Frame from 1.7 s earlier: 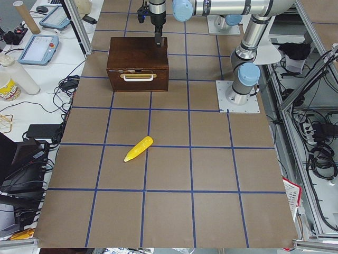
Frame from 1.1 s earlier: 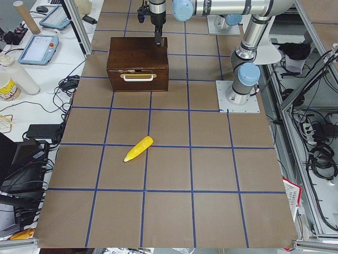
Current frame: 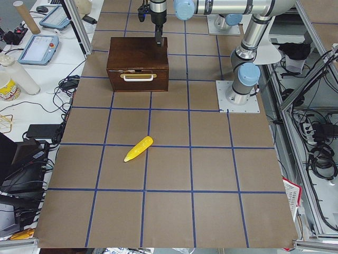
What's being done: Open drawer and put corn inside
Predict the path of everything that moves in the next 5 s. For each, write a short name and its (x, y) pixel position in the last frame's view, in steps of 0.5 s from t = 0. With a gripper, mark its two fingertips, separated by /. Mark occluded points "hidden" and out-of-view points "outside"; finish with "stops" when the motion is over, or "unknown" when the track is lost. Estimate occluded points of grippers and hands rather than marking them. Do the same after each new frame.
robot's left gripper: (159, 47)/(160, 36) (159, 47)/(160, 36) (157, 46)/(158, 35) (151, 53)/(151, 40) (145, 74)/(146, 60) (137, 86)/(139, 73) (135, 89)/(136, 76) (135, 91)/(136, 78) (135, 90)/(136, 78) (136, 90)/(137, 77) (137, 91)/(138, 78)

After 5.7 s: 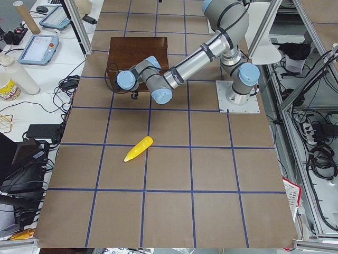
wooden drawer with white handle: (138, 76) (139, 77) (139, 79) (139, 81) (139, 83) (140, 85) (140, 87) stops
robot's left gripper: (137, 94)/(138, 79) (138, 96)/(139, 82) (138, 98)/(139, 83) (137, 100)/(139, 86) (136, 104)/(139, 90) (136, 107)/(139, 93) (137, 112)/(141, 98) (137, 116)/(142, 102) (137, 118)/(142, 103) (136, 125)/(139, 109) (137, 138)/(136, 122)

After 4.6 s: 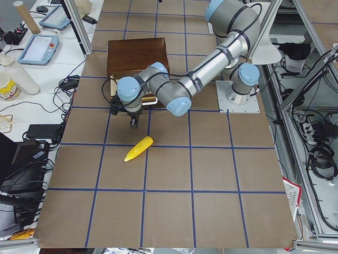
yellow corn cob: (139, 149) (139, 149) (139, 149) (139, 149) (139, 149) (138, 147) (138, 144) (137, 136) (136, 116) (135, 102) (134, 88)
robot's left gripper: (136, 128)/(138, 111) (138, 138)/(135, 123) (142, 142)/(136, 128) (145, 147)/(137, 134) (146, 151)/(139, 139) (146, 152)/(140, 142) (144, 150)/(141, 144) (143, 140)/(141, 134) (141, 113)/(140, 109) (139, 86)/(139, 82) (140, 83)/(140, 80)

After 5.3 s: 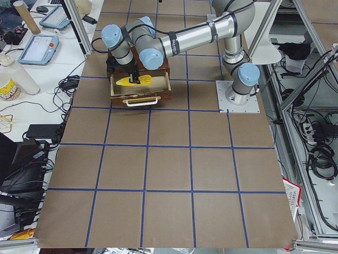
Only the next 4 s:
robot's left gripper: (139, 83)/(140, 80) (138, 85)/(138, 81) (138, 85)/(138, 81) (136, 88)/(137, 75) (133, 80)/(134, 66) (133, 61)/(137, 49) (145, 52)/(147, 41) (153, 49)/(156, 38) (156, 47)/(158, 37)

